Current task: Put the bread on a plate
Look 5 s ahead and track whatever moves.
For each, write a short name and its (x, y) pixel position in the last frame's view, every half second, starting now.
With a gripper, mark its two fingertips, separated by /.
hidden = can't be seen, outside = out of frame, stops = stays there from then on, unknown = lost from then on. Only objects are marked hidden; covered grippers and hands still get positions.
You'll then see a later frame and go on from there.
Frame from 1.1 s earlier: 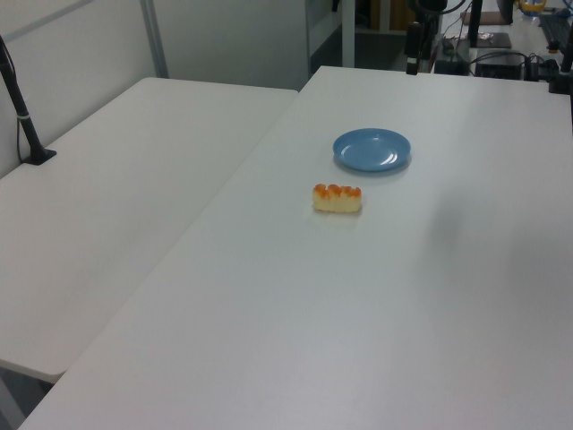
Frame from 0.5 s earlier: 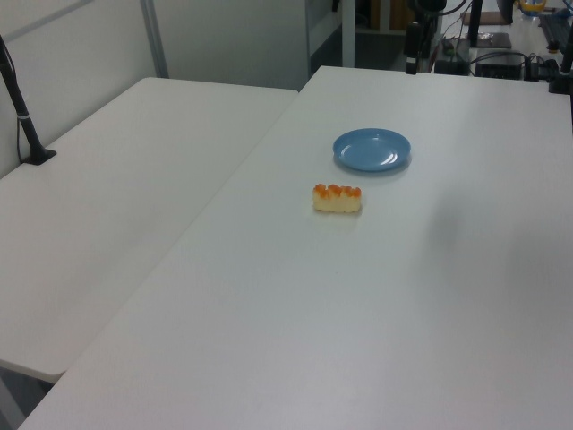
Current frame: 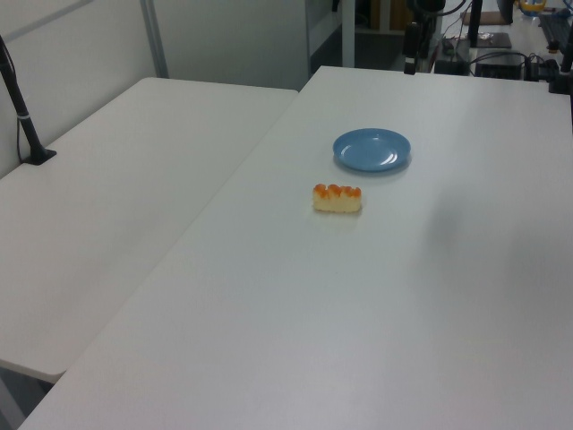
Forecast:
bread roll with orange top: (337, 198) (337, 198) (337, 198) (337, 198) (337, 198) (337, 198) (336, 199) (333, 189) (338, 157) (360, 130) (372, 137)
gripper: (422, 58)/(410, 73) (419, 63)/(408, 79) (389, 96)/(380, 114) (367, 129)/(358, 149) (354, 165)/(345, 187) (348, 182)/(338, 203) (342, 193)/(332, 214) (335, 196)/(329, 207) (337, 156)/(329, 167) (370, 125)/(360, 135) (381, 137)/(369, 151)

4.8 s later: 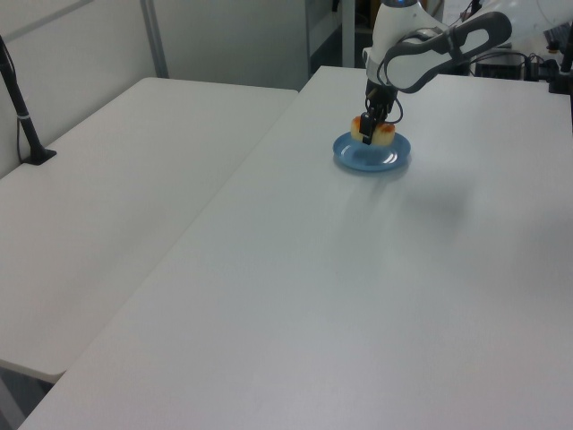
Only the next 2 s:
bread roll with orange top: (372, 132) (372, 145) stops
gripper: (379, 131)/(368, 143) (379, 133)/(364, 150) (392, 97)/(379, 114) (420, 71)/(410, 87) (423, 74)/(413, 92)

